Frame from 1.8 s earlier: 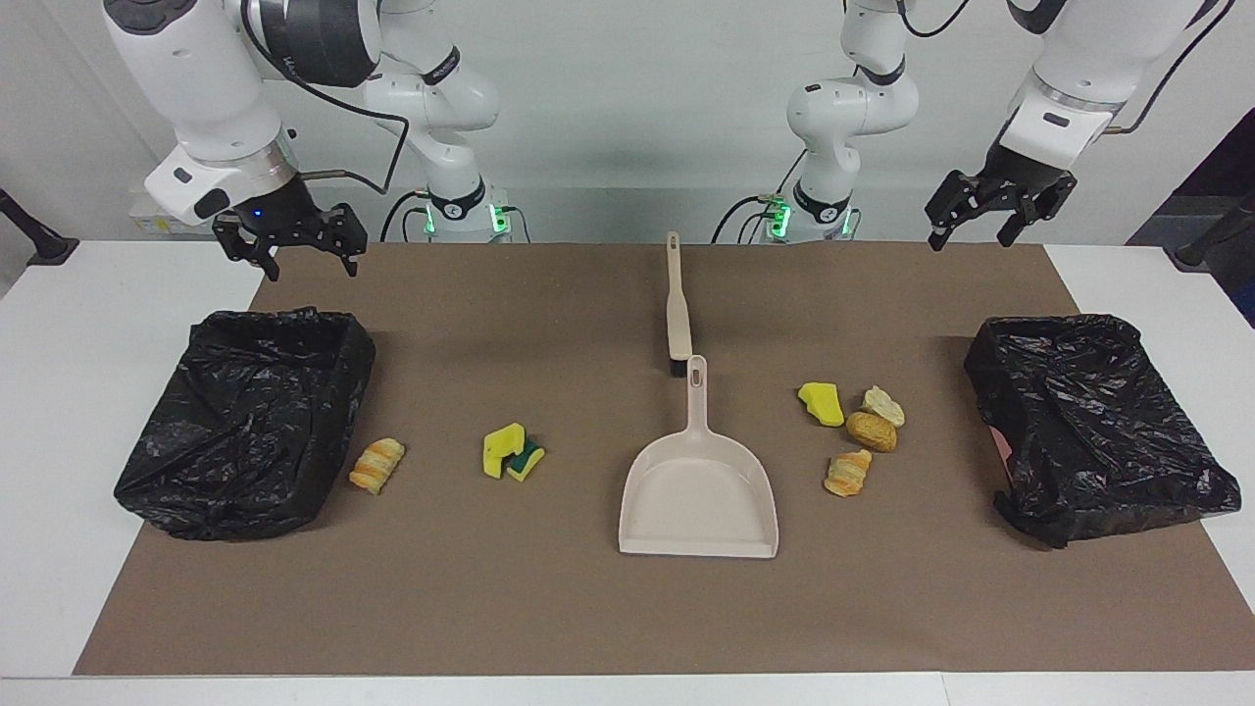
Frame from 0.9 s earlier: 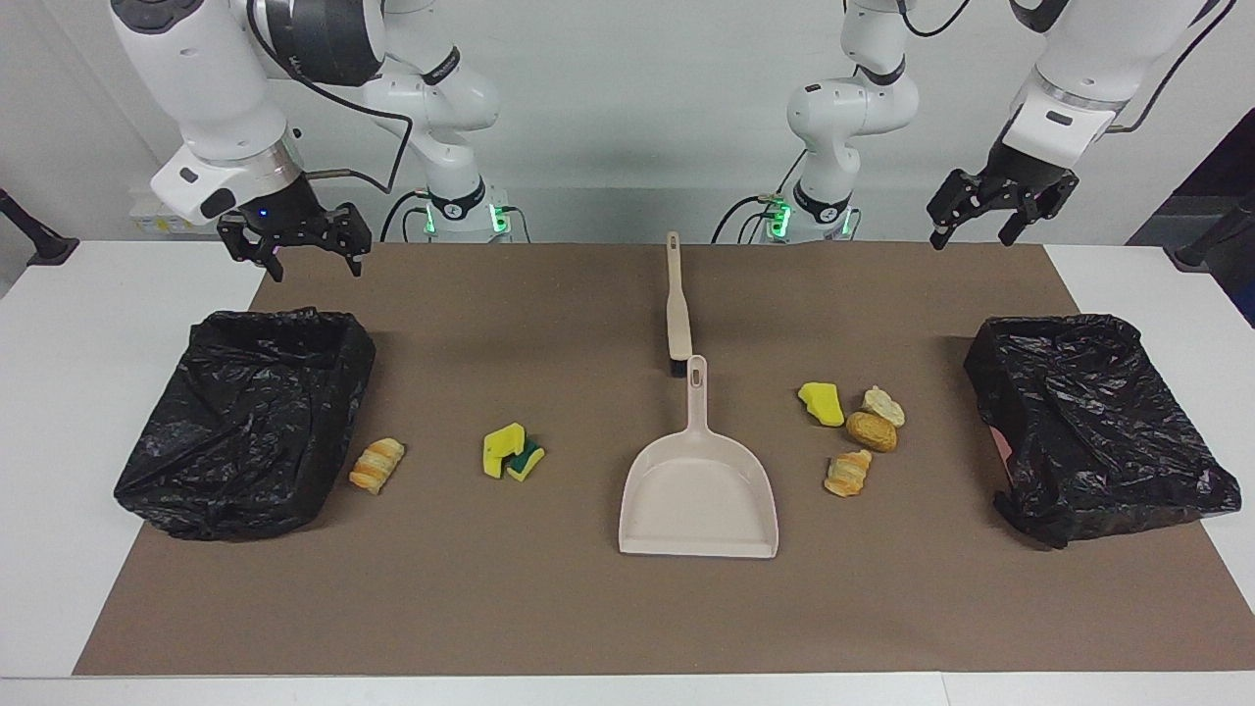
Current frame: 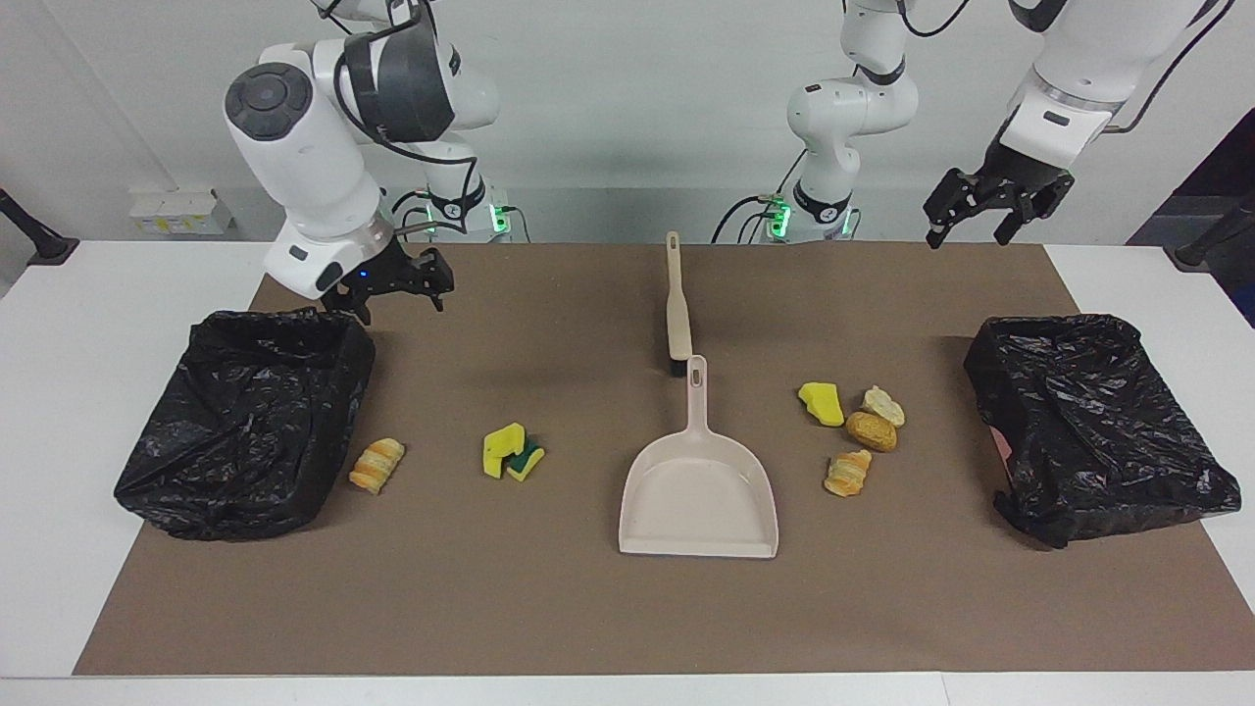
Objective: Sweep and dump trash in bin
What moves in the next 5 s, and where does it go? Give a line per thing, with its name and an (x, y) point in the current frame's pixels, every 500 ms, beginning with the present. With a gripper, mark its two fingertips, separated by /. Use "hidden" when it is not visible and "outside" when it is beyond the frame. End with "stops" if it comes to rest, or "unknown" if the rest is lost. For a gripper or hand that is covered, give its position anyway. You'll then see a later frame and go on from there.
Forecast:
beige dustpan: (698, 484) (698, 484) (698, 484) (698, 484) (698, 484) (698, 484) (674, 484) (638, 482) (603, 462) (590, 432) (585, 418)
robot's left gripper: (937, 243)/(999, 239) (934, 243)/(997, 239) (917, 241)/(981, 239) (905, 245)/(968, 243) (901, 244)/(964, 242) (883, 254)/(945, 252) (838, 274)/(898, 274) (737, 254)/(792, 258) (663, 270)/(712, 277) (654, 273)/(700, 279) (650, 272)/(696, 277)
robot's right gripper: (375, 320)/(442, 308) (487, 365)/(550, 356) (588, 385)/(647, 381) (643, 398)/(700, 398) (670, 400)/(718, 400) (684, 402)/(705, 402) (670, 401)/(689, 399) (582, 395)/(600, 387) (514, 395)/(530, 382) (506, 395)/(514, 377) (497, 393)/(503, 375)

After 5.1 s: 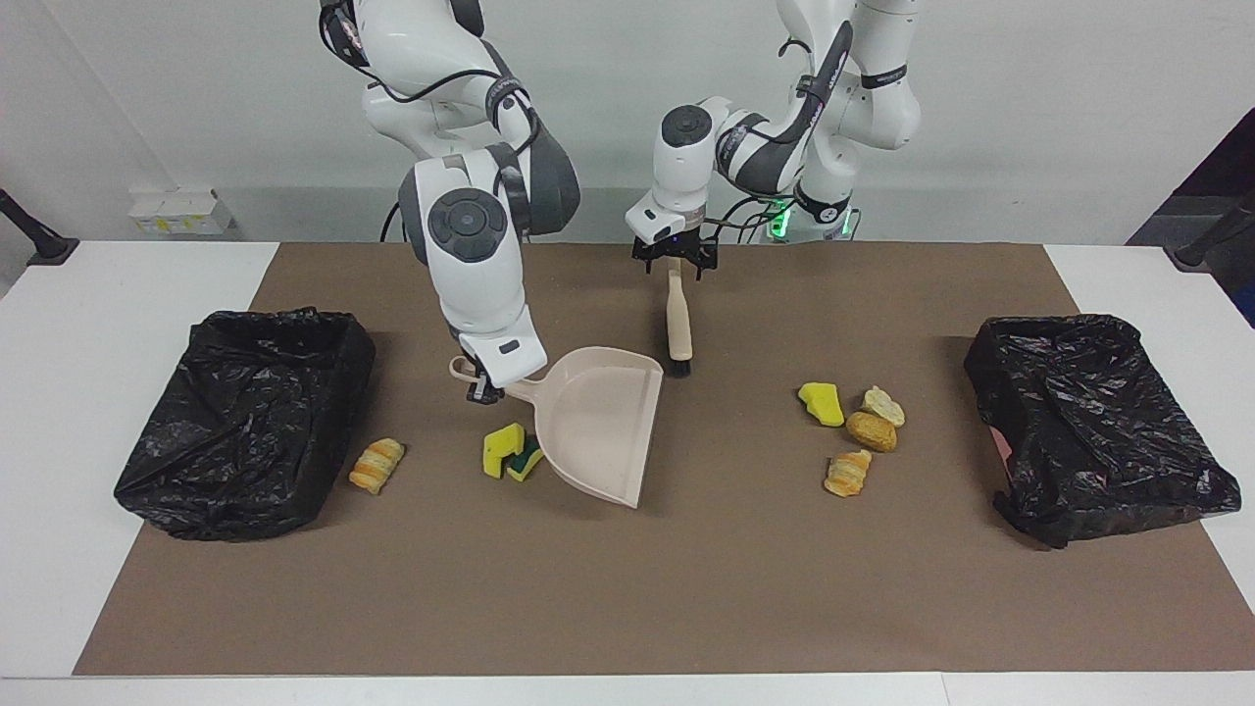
beige dustpan: (584, 418) (581, 414) (593, 419) (617, 414) (628, 408) (624, 410) (633, 411) (659, 415) stops
beige hand brush: (677, 310) (675, 310) (695, 317) (828, 346) (933, 369) (900, 380) (834, 377) (763, 370) (768, 375) (861, 404) (893, 421)
yellow sponge piece: (822, 402) (822, 402) (822, 402) (822, 402) (822, 402) (816, 400) (771, 390) (699, 380) (683, 379) (675, 382) (673, 382)
pale pastry piece: (882, 406) (882, 406) (882, 406) (882, 406) (882, 406) (873, 405) (806, 398) (734, 400) (719, 401) stops
brown bread roll: (871, 429) (871, 429) (871, 429) (871, 429) (871, 429) (864, 429) (812, 430) (740, 431) (723, 432) (709, 435) (706, 435)
robot's left gripper: (651, 272)/(696, 277) (665, 278)/(683, 280) (683, 280)/(696, 281) (803, 302)/(818, 300) (926, 335)/(940, 333) (879, 340)/(892, 339) (812, 337)/(825, 336) (742, 332)/(755, 332) (722, 334)/(735, 334) (837, 350)/(853, 351) (908, 410)/(924, 410)
robot's right gripper: (497, 393)/(503, 375) (498, 395)/(503, 377) (514, 404)/(518, 386) (545, 405)/(547, 388) (556, 400)/(558, 383) (552, 401)/(554, 385) (559, 401)/(560, 385) (584, 408)/(585, 392) stops

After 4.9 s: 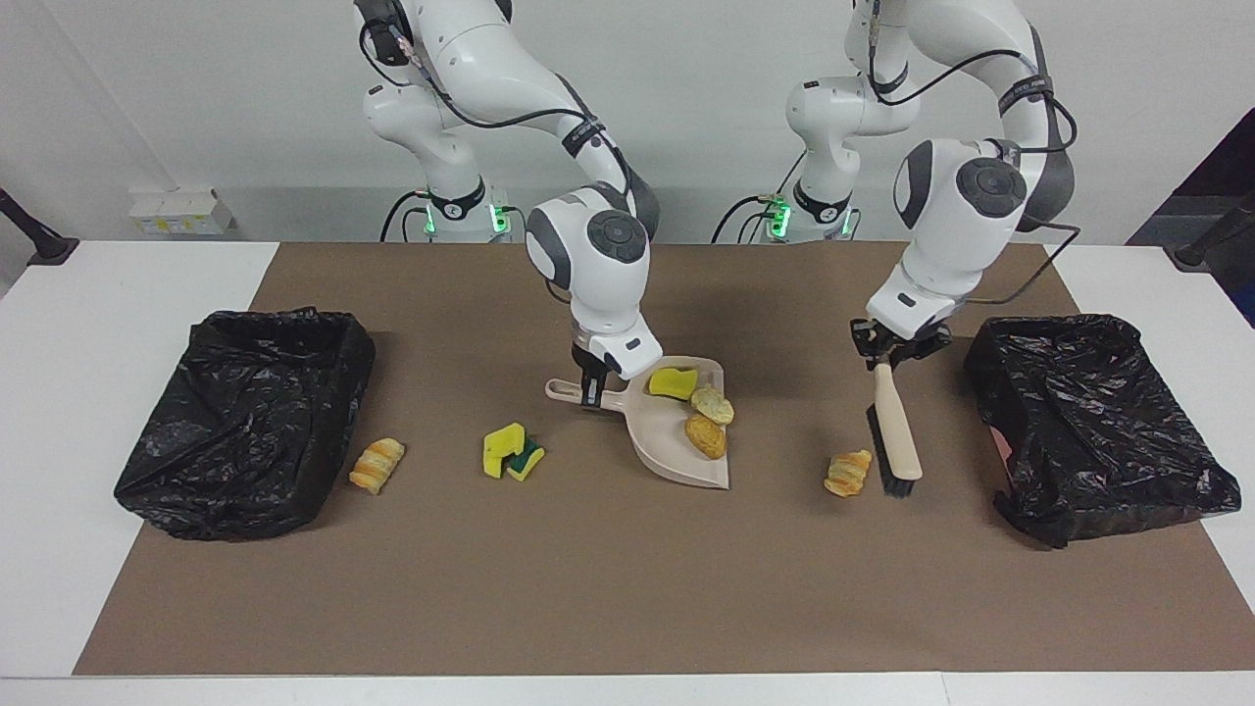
beige dustpan: (665, 418) (665, 418) (665, 418) (665, 418) (665, 417) (653, 421) (616, 420) (552, 411) (409, 401) (274, 383) (183, 388)
beige hand brush: (890, 414) (906, 458) (810, 426) (747, 394) (746, 360) (763, 329) (745, 312) (720, 307) (703, 304) stops
yellow sponge piece: (673, 382) (673, 382) (673, 382) (664, 385) (658, 386) (646, 390) (613, 387) (551, 377) (413, 367) (281, 346) (219, 362)
pale pastry piece: (712, 404) (712, 404) (712, 404) (698, 398) (688, 393) (677, 396) (646, 394) (587, 384) (452, 374) (319, 355) (266, 378)
brown bread roll: (706, 435) (706, 435) (706, 435) (694, 434) (676, 432) (657, 437) (621, 437) (556, 430) (413, 422) (269, 401) (231, 424)
striped croissant: (847, 473) (847, 473) (771, 448) (723, 427) (705, 422) (690, 429) (656, 429) (594, 422) (452, 414) (310, 396) (272, 435)
robot's left gripper: (907, 406)/(923, 406) (875, 405)/(890, 406) (813, 385)/(828, 387) (733, 346)/(747, 349) (733, 321)/(747, 324) (753, 278)/(768, 278) (711, 274)/(724, 274) (694, 274)/(707, 273) stops
robot's right gripper: (590, 408)/(592, 393) (590, 408)/(592, 393) (590, 409)/(592, 394) (590, 409)/(591, 394) (587, 410)/(589, 395) (574, 414)/(576, 399) (494, 403)/(499, 386) (365, 402)/(371, 384) (216, 383)/(225, 364) (83, 337)/(97, 320) (45, 318)/(67, 303)

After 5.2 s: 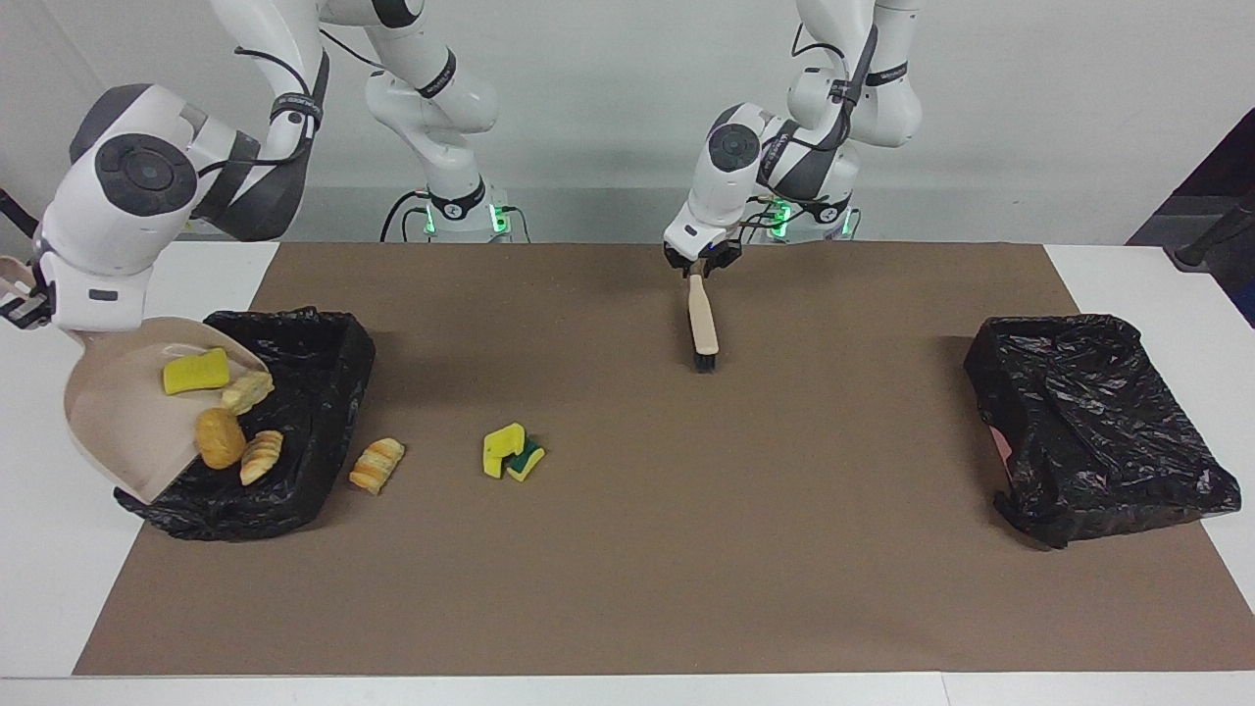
beige dustpan: (145, 392) (115, 386) (104, 386) (105, 379) (123, 382) (217, 392) (353, 402) (388, 409) (532, 469) (597, 490) (642, 501)
yellow sponge piece: (196, 371) (204, 380) (191, 380) (197, 383) (200, 424) hidden (198, 426) stops
pale pastry piece: (247, 390) (285, 411) stops
brown bread roll: (220, 437) (201, 466) (206, 469) (206, 469) (206, 469) hidden (206, 469) stops
robot's left gripper: (684, 275)/(702, 275) (681, 282)/(726, 280) (748, 323)/(795, 314) (808, 322)/(858, 315) (869, 304)/(925, 305) (923, 274)/(986, 275) (947, 274)/(1015, 275) (914, 277)/(982, 276) (925, 265)/(992, 262) (934, 278)/(997, 276) (933, 278)/(997, 276)
robot's right gripper: (39, 317)/(62, 303) (3, 304)/(26, 289) outside/(8, 281) outside/(1, 282) (20, 318)/(36, 298) (122, 343)/(136, 324) (258, 370)/(269, 352) (380, 402)/(392, 385) (473, 409)/(490, 398) (573, 404)/(592, 400) (635, 419)/(653, 418)

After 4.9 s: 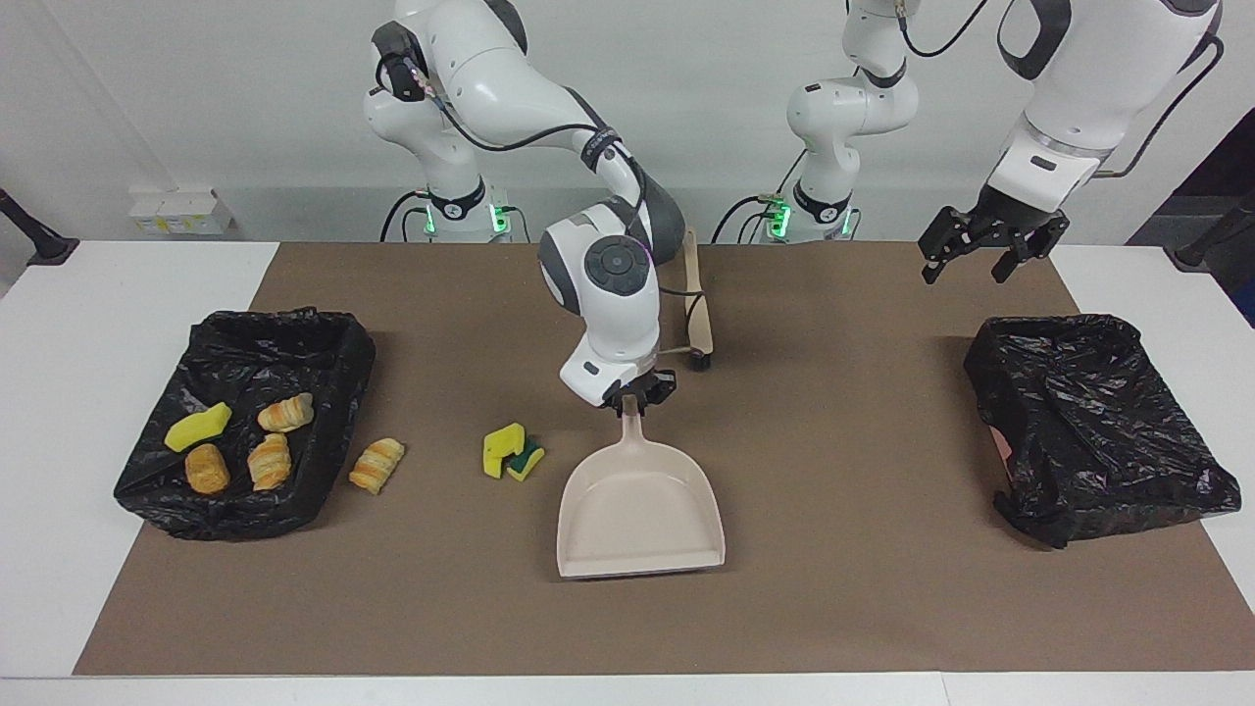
beige dustpan: (639, 500) (660, 508) (673, 514) stops
robot's left gripper: (933, 278)/(996, 276) (933, 277)/(997, 276) (933, 277)/(997, 276) (933, 277)/(997, 276) (933, 277)/(997, 276) (933, 277)/(997, 276) (947, 261)/(1011, 258) stops
robot's right gripper: (630, 417)/(649, 416) (655, 424)/(678, 423) (637, 408)/(694, 406) (541, 397)/(605, 391) (410, 383)/(480, 375) (255, 323)/(331, 313) (246, 267)/(323, 264) (265, 253)/(339, 252) (345, 259)/(415, 252) (490, 282)/(550, 275) (598, 286)/(652, 286)

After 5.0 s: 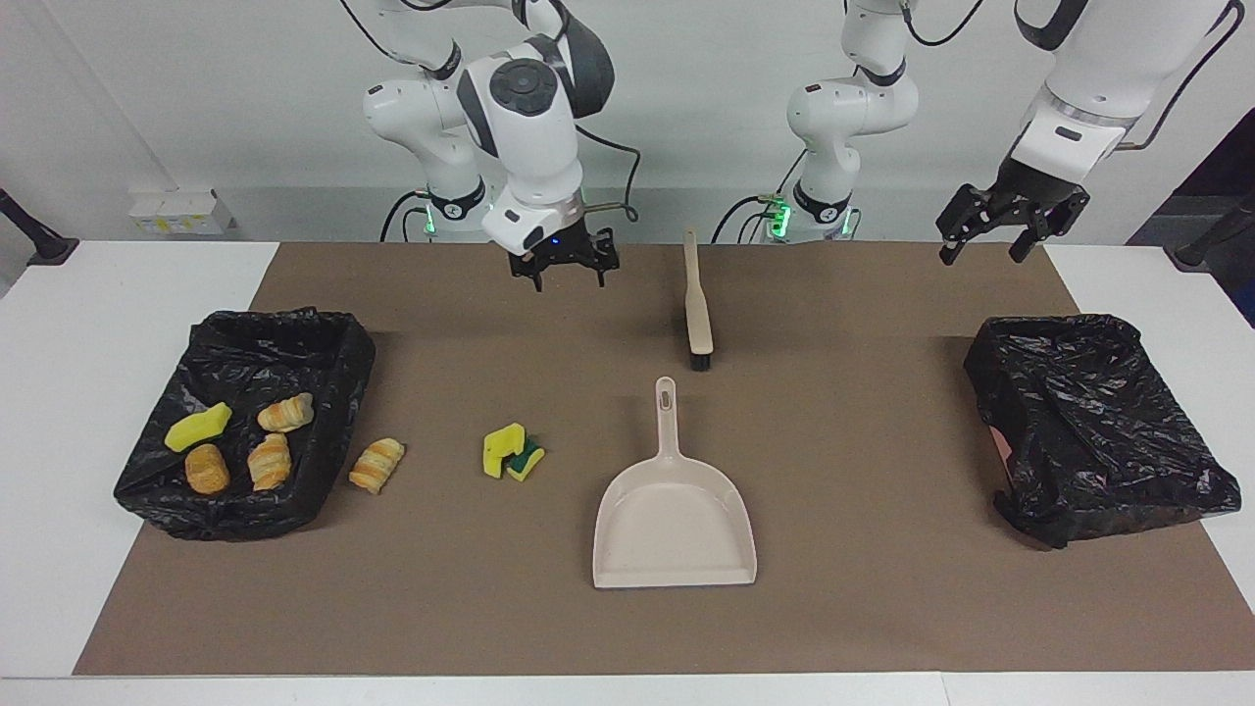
beige hand brush: (696, 304) (696, 304) (696, 304) (696, 304) (692, 304) (648, 312) (566, 327) (462, 357) (390, 395) (410, 426) (467, 429)
striped croissant: (376, 465) (376, 465) (376, 465) (376, 465) (376, 465) (376, 465) (376, 465) (376, 465) (384, 466) (405, 468) (468, 469)
robot's left gripper: (950, 259)/(1014, 256) (950, 259)/(1014, 256) (947, 256)/(1010, 253) (917, 258)/(984, 260) (872, 292)/(938, 296) (830, 327)/(897, 336) (742, 363)/(804, 376) (659, 401)/(716, 414) (626, 409)/(678, 423) (642, 420)/(693, 432) (661, 423)/(679, 427)
robot's right gripper: (597, 287)/(651, 286) (652, 266)/(703, 268) (666, 276)/(710, 276) (673, 264)/(708, 263) (680, 264)/(692, 264) (651, 260)/(663, 261) (577, 263)/(590, 267) (455, 314)/(470, 319) (380, 339)/(395, 344) (406, 376)/(421, 379) (494, 372)/(509, 372)

